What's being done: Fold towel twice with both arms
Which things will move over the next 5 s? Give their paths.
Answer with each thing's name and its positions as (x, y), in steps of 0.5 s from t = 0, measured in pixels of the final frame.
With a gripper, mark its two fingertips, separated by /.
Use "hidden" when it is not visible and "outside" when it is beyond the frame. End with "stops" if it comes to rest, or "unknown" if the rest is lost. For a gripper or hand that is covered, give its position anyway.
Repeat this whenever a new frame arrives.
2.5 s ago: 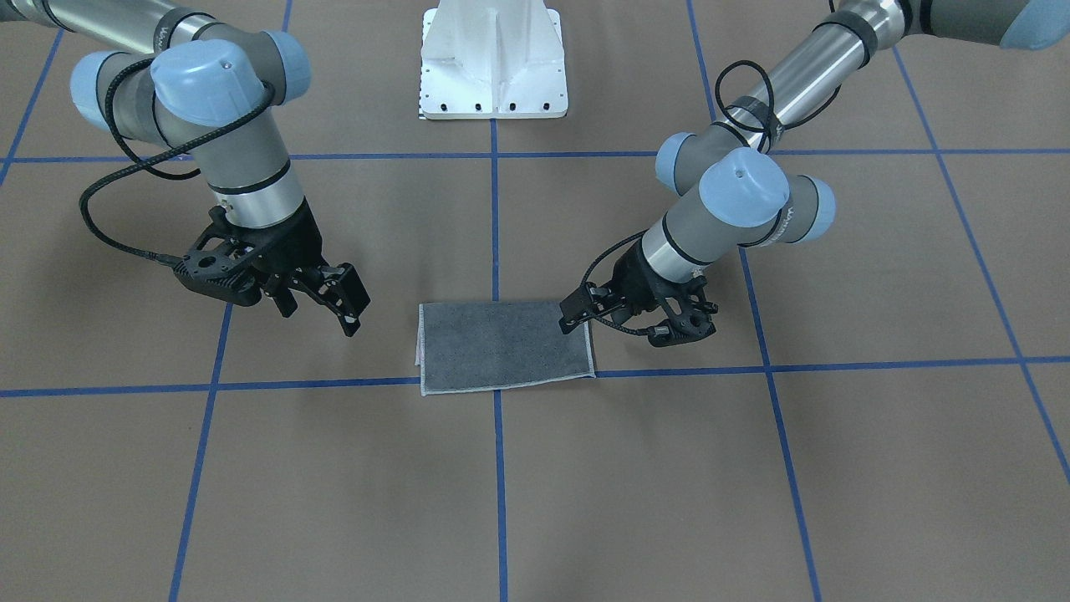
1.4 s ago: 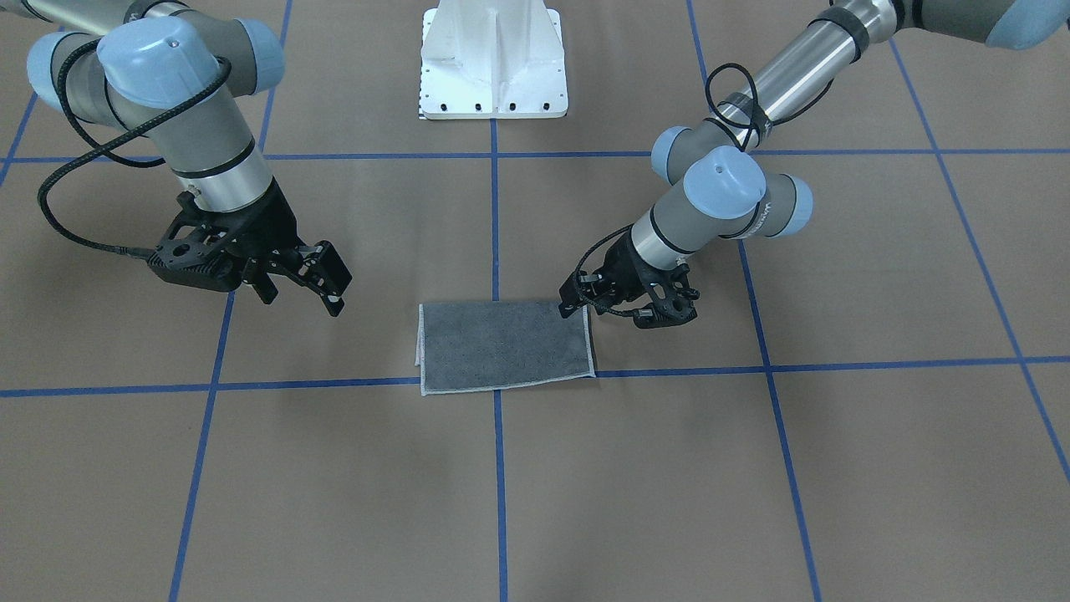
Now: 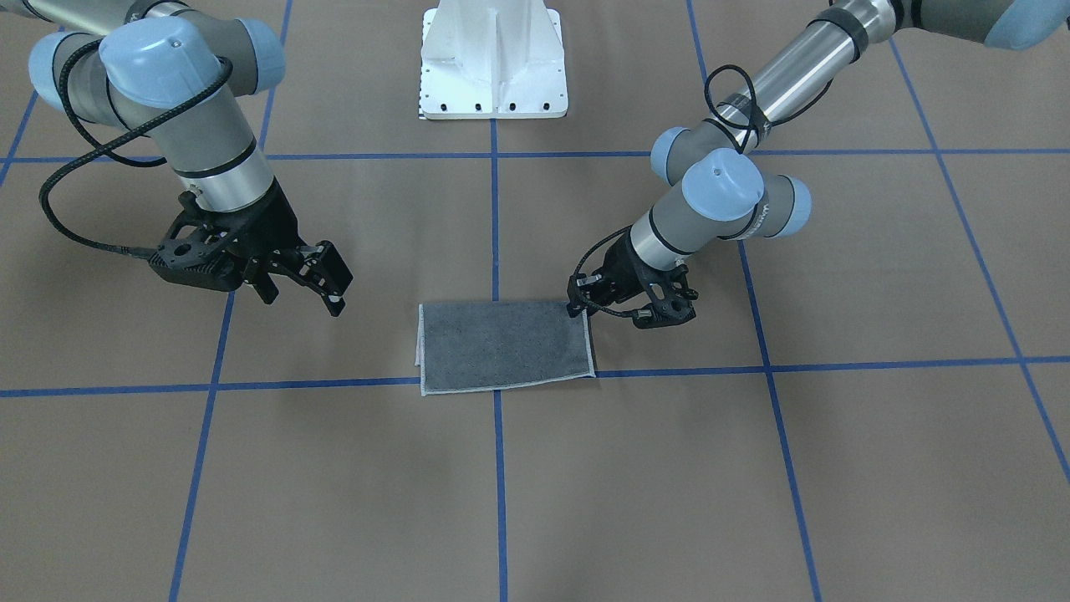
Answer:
gray towel with pink inside: (505, 346) (504, 345) (502, 343) (497, 331) (487, 309) (477, 286) (469, 273) (461, 263) (455, 255) stops
robot's left gripper: (585, 312)/(567, 314) (577, 312)/(572, 313) (569, 308)/(568, 308) (543, 282)/(542, 282) (510, 240)/(509, 240) (484, 216)/(483, 216) (457, 198)/(456, 198) (437, 193)/(434, 192) (452, 192)/(411, 185) (461, 184)/(410, 175) (498, 205)/(448, 199)
robot's right gripper: (337, 311)/(276, 300) (337, 312)/(276, 300) (337, 311)/(276, 300) (336, 311)/(275, 300) (336, 311)/(276, 299) (337, 309)/(276, 299) (337, 308)/(276, 297) (337, 307)/(276, 297) (338, 307)/(277, 297) (337, 305)/(277, 293) (353, 266)/(302, 250)

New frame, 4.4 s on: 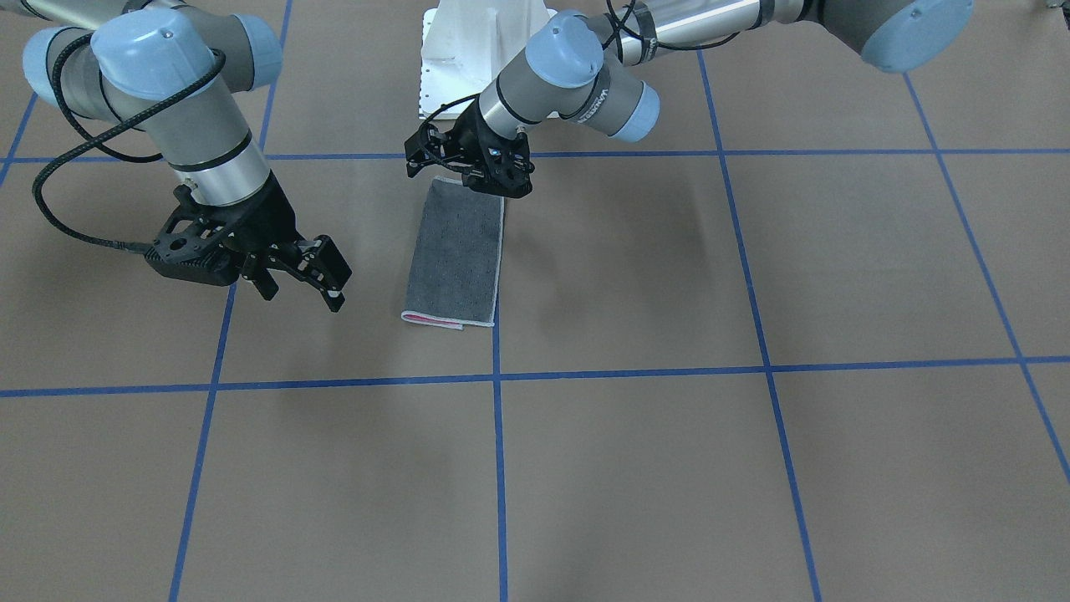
robot's left gripper: (459, 183)/(408, 174) (490, 201)/(440, 195) (529, 214)/(480, 211) (550, 221)/(503, 220) (553, 223)/(507, 222) (554, 221)/(508, 220) stops
robot's right gripper: (337, 307)/(276, 296) (348, 275)/(295, 260) (379, 225)/(333, 209) (412, 192)/(372, 178) (435, 180)/(399, 164) (446, 186)/(413, 171) (449, 190)/(419, 176) (451, 186)/(430, 176) (448, 185)/(432, 176) (441, 183)/(440, 183) (434, 197)/(434, 196)

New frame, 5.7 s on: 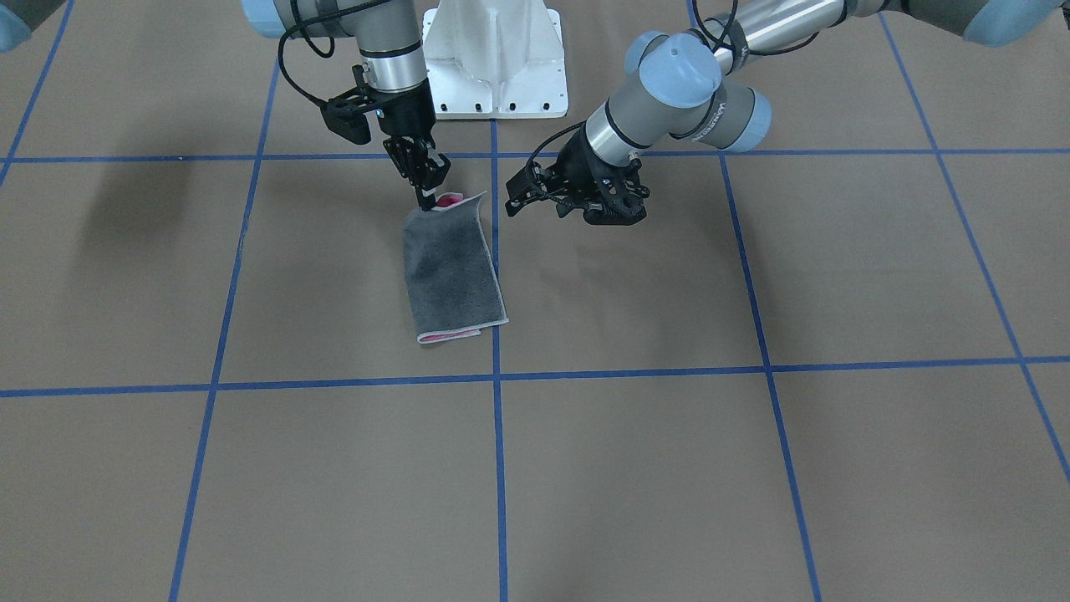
gray towel with pink inside: (453, 271) (450, 281) (448, 292) (451, 304) (452, 314) (454, 324) stops
robot's left gripper: (554, 214)/(508, 212) (553, 214)/(507, 212) (554, 215)/(507, 213) (554, 215)/(508, 213) (554, 215)/(508, 213) (555, 215)/(509, 213) (555, 215)/(509, 213) (556, 216)/(510, 214) (584, 235)/(538, 235) (675, 261)/(621, 257) (832, 267)/(767, 256)
robot's right gripper: (429, 208)/(429, 208) (421, 223)/(421, 222) (422, 245)/(422, 244) (430, 270)/(429, 270) (441, 296)/(440, 296) (455, 319)/(454, 318) (461, 340)/(458, 338) (484, 361)/(448, 332) (451, 354)/(398, 324) (307, 332)/(241, 316) (145, 328)/(65, 327)

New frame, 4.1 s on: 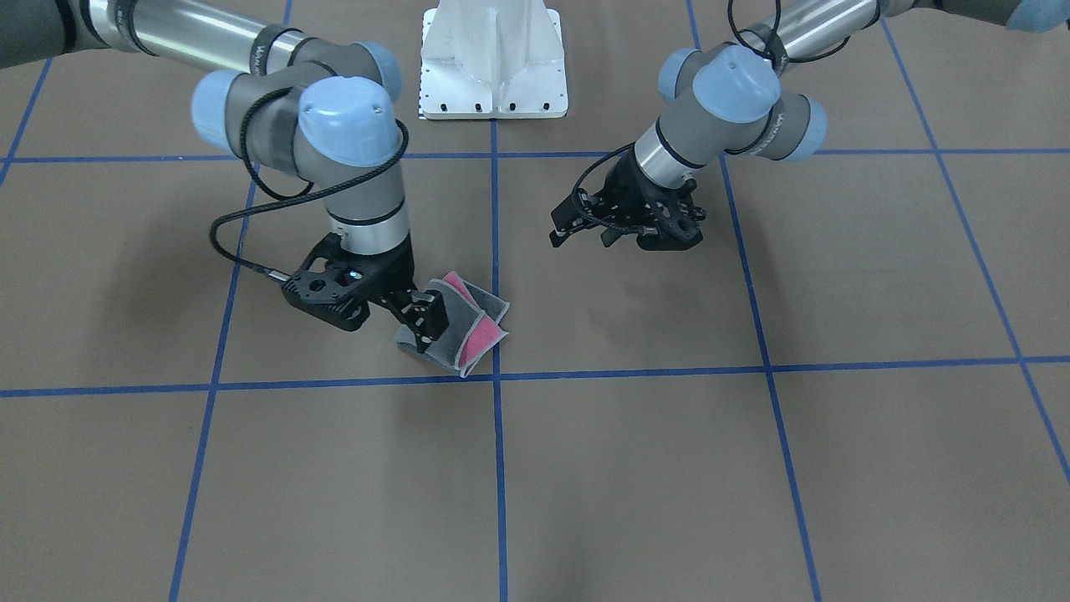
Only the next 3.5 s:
robot's left gripper: (601, 244)/(554, 243) (711, 261)/(654, 256) (884, 270)/(817, 257) (1059, 266)/(987, 247) outside outside outside outside
robot's right gripper: (420, 348)/(363, 322) (267, 331)/(197, 318) (88, 322)/(3, 325) outside outside outside stops

